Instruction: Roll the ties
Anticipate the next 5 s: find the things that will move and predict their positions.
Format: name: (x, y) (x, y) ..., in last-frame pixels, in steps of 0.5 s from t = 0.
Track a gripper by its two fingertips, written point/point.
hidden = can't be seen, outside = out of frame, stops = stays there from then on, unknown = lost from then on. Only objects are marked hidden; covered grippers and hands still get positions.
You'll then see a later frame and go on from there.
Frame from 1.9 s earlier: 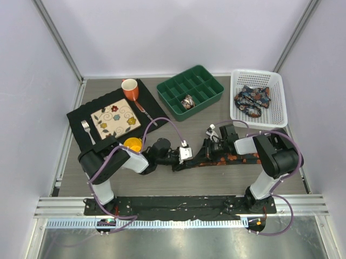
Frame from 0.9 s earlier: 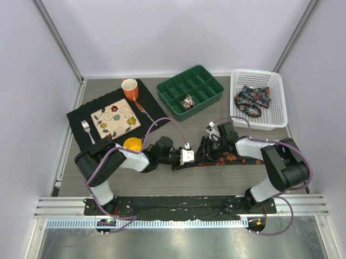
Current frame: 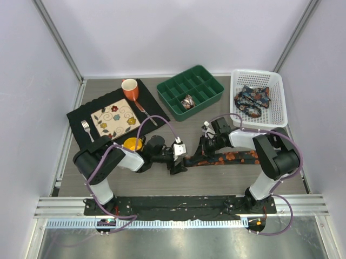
robot's left gripper: (185, 155)/(187, 169) (189, 160)/(189, 166) (185, 163)/(186, 167) (186, 163)/(186, 167) (186, 163)/(187, 167) (186, 159)/(188, 169) (187, 163)/(187, 167) (184, 163)/(184, 166) (185, 162)/(185, 166) (183, 157)/(184, 170) (188, 156)/(190, 170)
robot's right gripper: (193, 162)/(193, 162) (193, 161)/(193, 161) (192, 161)/(195, 163) (189, 157)/(192, 159) (191, 161)/(191, 161) (192, 162)/(192, 162) (193, 160)/(193, 160) (190, 153)/(196, 155) (185, 161)/(190, 162) (192, 162)/(192, 162) (194, 161)/(194, 161)

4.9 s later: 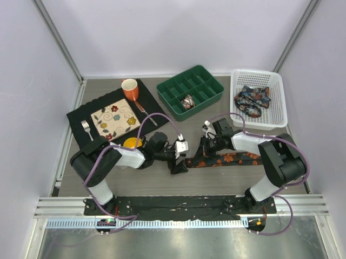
dark tie with orange flowers: (234, 159) (234, 159) (233, 161) (234, 162) (235, 164) (235, 165) (235, 167) (233, 168) (233, 167) (232, 165) (231, 163)
robot's left gripper: (186, 156)/(188, 171) (189, 160)/(190, 164) (178, 159)/(180, 171) (186, 157)/(189, 170) (191, 156)/(193, 168) (191, 161)/(192, 166) (191, 161)/(191, 166) (188, 158)/(189, 163) (187, 162)/(187, 167) (188, 159)/(188, 164) (189, 160)/(189, 164)
robot's right gripper: (194, 161)/(194, 161) (192, 160)/(192, 160) (189, 162)/(189, 162) (194, 164)/(194, 164) (194, 164)/(194, 164) (195, 164)/(196, 164) (202, 163)/(203, 164) (198, 168)/(199, 168) (198, 167)/(199, 167) (195, 160)/(200, 163) (189, 157)/(195, 160)

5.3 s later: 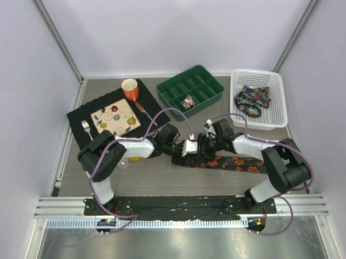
dark tie with orange flowers: (231, 163) (231, 163) (230, 163) (229, 163) (228, 162) (228, 162) (228, 162) (229, 163) (228, 161) (226, 157) (225, 157)
robot's left gripper: (190, 160)/(189, 164) (190, 160)/(190, 164) (183, 155)/(184, 167) (187, 159)/(188, 165) (188, 159)/(189, 166) (188, 159)/(188, 165) (186, 155)/(188, 169) (195, 154)/(196, 168) (194, 160)/(195, 164) (191, 157)/(191, 162) (191, 157)/(192, 163)
robot's right gripper: (189, 157)/(195, 160) (191, 159)/(191, 159) (194, 160)/(194, 160) (193, 160)/(193, 160) (195, 158)/(199, 158) (190, 160)/(194, 161) (194, 161)/(194, 161) (200, 162)/(200, 163) (198, 162)/(198, 162) (195, 152)/(201, 154) (192, 157)/(194, 157)

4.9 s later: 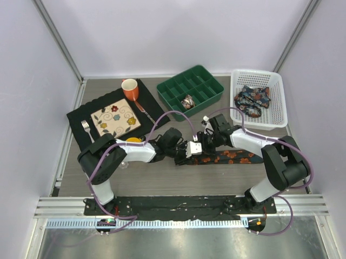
robot's left gripper: (191, 158)/(192, 163) (186, 148)/(189, 164) (189, 136)/(195, 152) (196, 151)/(197, 167) (191, 157)/(192, 163) (192, 158)/(192, 165) (189, 155)/(190, 168) (191, 154)/(192, 171) (197, 157)/(196, 167) (195, 160)/(194, 167) (194, 158)/(194, 168)
robot's right gripper: (191, 157)/(196, 158) (196, 157)/(196, 157) (201, 160)/(201, 160) (200, 160)/(200, 160) (196, 159)/(199, 160) (191, 159)/(196, 161) (194, 161)/(194, 161) (200, 165)/(200, 165) (200, 165)/(200, 165) (198, 153)/(206, 155) (197, 160)/(197, 160)

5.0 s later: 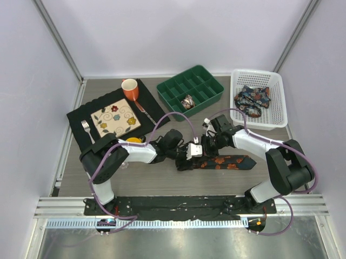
dark tie with orange flowers: (222, 162) (222, 161) (221, 161) (218, 160) (216, 160) (214, 160) (214, 160) (215, 160) (213, 161) (211, 162) (210, 162)
robot's left gripper: (193, 158)/(194, 169) (193, 155)/(194, 170) (195, 153)/(196, 169) (192, 158)/(192, 165) (189, 159)/(189, 167) (188, 157)/(188, 169) (193, 151)/(194, 166) (196, 155)/(199, 167) (196, 159)/(197, 164) (194, 159)/(194, 164) (192, 159)/(192, 166)
robot's right gripper: (197, 161)/(197, 161) (202, 161)/(202, 161) (204, 162)/(204, 162) (197, 159)/(199, 160) (189, 157)/(195, 158) (192, 158)/(192, 158) (202, 160)/(202, 160) (202, 160)/(202, 160) (208, 159)/(208, 159) (208, 167)/(208, 167) (205, 163)/(208, 164)

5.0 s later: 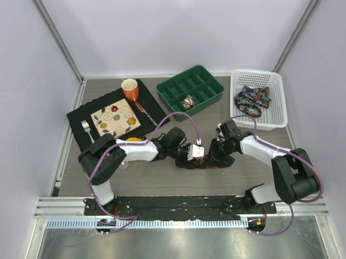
dark tie with orange flowers: (210, 162) (210, 161) (210, 161) (210, 161) (209, 161) (208, 161) (204, 161) (202, 162) stops
robot's left gripper: (193, 159)/(192, 166) (192, 158)/(192, 167) (190, 154)/(191, 169) (191, 130)/(195, 150) (189, 144)/(192, 161) (194, 153)/(196, 170) (194, 159)/(194, 166) (190, 158)/(191, 166) (189, 158)/(190, 168) (188, 156)/(190, 171) (195, 150)/(198, 165)
robot's right gripper: (205, 163)/(208, 164) (193, 158)/(198, 160) (196, 159)/(196, 159) (200, 160)/(200, 160) (204, 162)/(204, 162) (202, 162)/(202, 162) (200, 163)/(201, 163) (195, 158)/(202, 161) (194, 158)/(194, 158) (198, 158)/(198, 158) (202, 158)/(202, 158)

